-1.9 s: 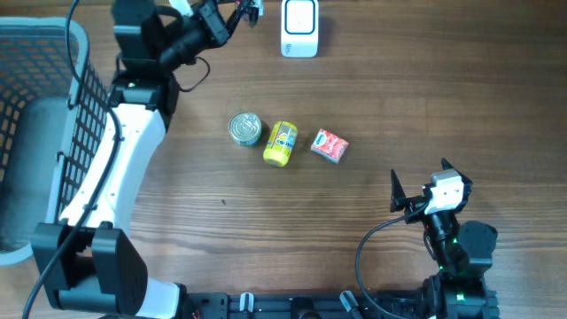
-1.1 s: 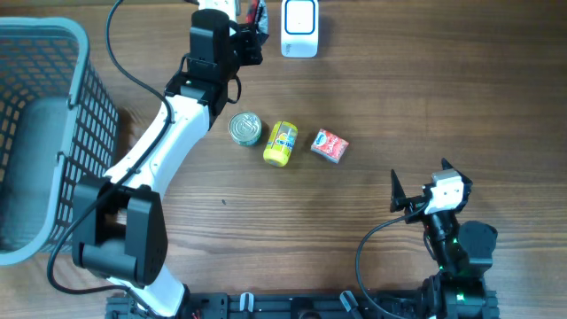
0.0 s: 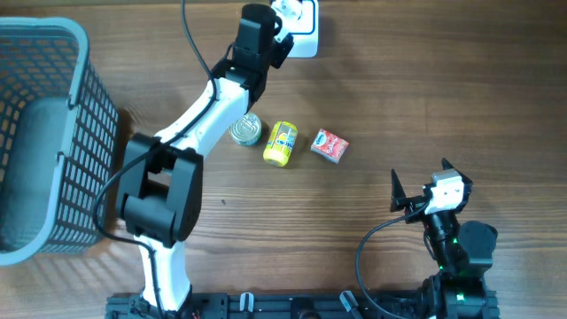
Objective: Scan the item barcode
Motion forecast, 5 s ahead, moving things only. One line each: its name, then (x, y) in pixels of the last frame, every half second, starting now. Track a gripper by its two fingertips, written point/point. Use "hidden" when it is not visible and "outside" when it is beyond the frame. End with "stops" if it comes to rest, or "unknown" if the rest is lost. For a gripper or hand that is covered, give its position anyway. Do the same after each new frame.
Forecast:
black and red snack packet: hidden (291, 4) (294, 9) (298, 15) (309, 14) (326, 12) (371, 43) (407, 87) (426, 112) (431, 123) (433, 129)
robot's left gripper: (275, 22)/(275, 22) (276, 29)/(276, 29) (274, 33)/(274, 34) (277, 32)/(277, 32) (269, 30)/(269, 30) (295, 17)/(295, 17) (358, 54)/(358, 55) (397, 103)/(397, 104) (425, 104)/(425, 104) (407, 111)/(437, 135) (296, 20)/(341, 42)
robot's right gripper: (394, 171)/(441, 160) (394, 170)/(441, 160) (394, 170)/(441, 160) (394, 170)/(441, 160) (394, 170)/(441, 160) (394, 170)/(441, 160) (416, 157)/(467, 156) (487, 157)/(539, 184) (495, 158)/(543, 189) (491, 161)/(538, 192) (445, 163)/(485, 182)

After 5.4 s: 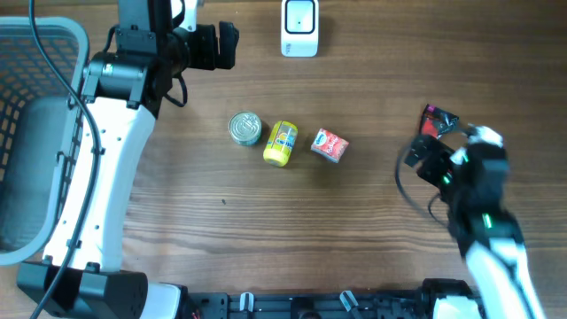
black and red snack packet: (433, 129) (433, 129) (433, 129) (433, 131) (433, 133) hidden hidden hidden (552, 170) stops
robot's left gripper: (186, 31)/(236, 36) (186, 35)/(236, 40) (191, 46)/(238, 51) (188, 46)/(236, 51) (187, 46)/(235, 51) (187, 46)/(235, 51) (187, 46)/(235, 51) (187, 51)/(235, 56) (187, 54)/(234, 58) (150, 45)/(203, 43) (148, 60)/(200, 55)
robot's right gripper: (416, 138)/(451, 160) (427, 127)/(456, 151) (424, 131)/(446, 150) (427, 128)/(442, 140) (426, 136)/(436, 144) (430, 137)/(431, 138) (519, 143)/(520, 144) outside outside (428, 114)/(459, 144) (337, 141)/(377, 137)

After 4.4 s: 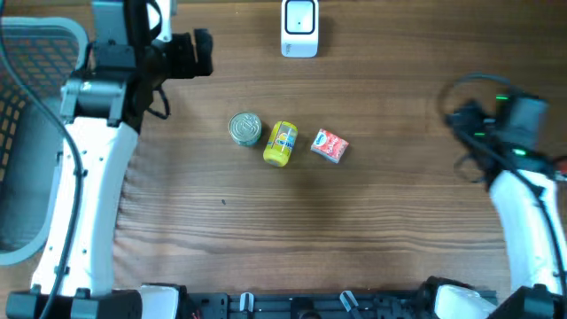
robot's left gripper: (157, 42)/(209, 42) (148, 60)/(200, 55) stops
robot's right gripper: (457, 112)/(488, 144) (346, 133)/(386, 139) (316, 172)/(343, 152) (323, 163)/(352, 141) (320, 158)/(348, 135) (320, 148)/(338, 136) (319, 138)/(345, 150) (320, 134)/(343, 167) (334, 131)/(345, 169) (329, 145)/(359, 171) (321, 151)/(358, 134)

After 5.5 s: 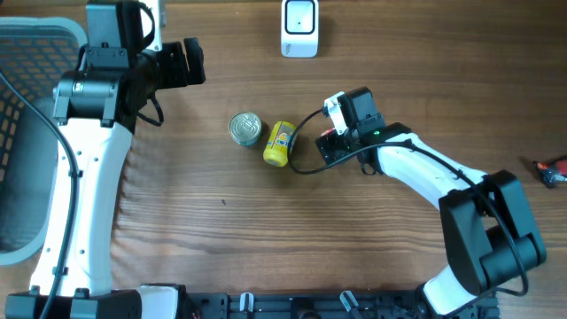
small red and white pack: (336, 142) (335, 142) (335, 150) (330, 164) (321, 182) (312, 177) (299, 139) (306, 63) (309, 70) hidden (309, 72)
robot's right gripper: (324, 145)/(358, 126) (326, 145)/(350, 133) (328, 157)/(351, 152) (309, 169)/(331, 170) (308, 186)/(330, 191) (301, 188)/(323, 195) (287, 135)/(308, 136) (294, 47)/(321, 40) (291, 29)/(316, 22) (287, 55)/(326, 42) (308, 47)/(350, 45)

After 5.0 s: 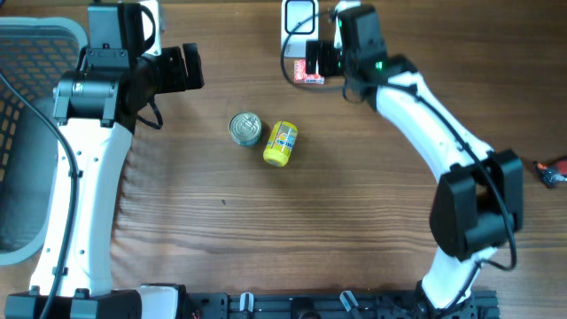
small red and white pack: (309, 72) (309, 72) (309, 72) hidden hidden hidden hidden hidden (267, 2) (279, 3) hidden
robot's right gripper: (308, 47)/(350, 45) (296, 45)/(335, 43) (286, 69)/(323, 65) (294, 73)/(326, 70) (301, 69)/(318, 68) (303, 60)/(321, 57) outside outside (265, 3)/outside (272, 5)/outside outside

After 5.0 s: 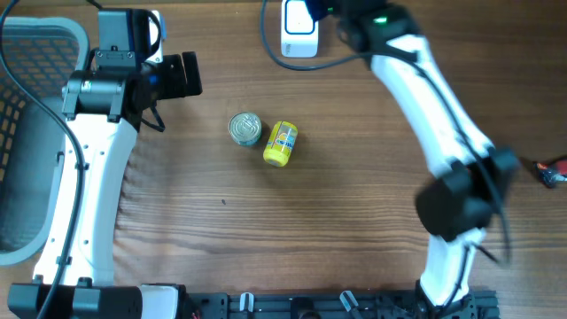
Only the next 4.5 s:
robot's left gripper: (142, 76)/(193, 71) (152, 77)/(203, 72) (168, 75)/(218, 73) (147, 54)/(204, 54) (91, 108)/(162, 108) (87, 129)/(157, 126) (87, 131)/(158, 129) stops
robot's right gripper: outside (480, 77)/(505, 78) (541, 140)/outside (494, 85)/(534, 108) (331, 136)/(365, 116) (275, 139)/(316, 149) (264, 138)/(299, 158) (270, 148)/(294, 163) (271, 154)/(290, 163) (262, 145)/(282, 156)

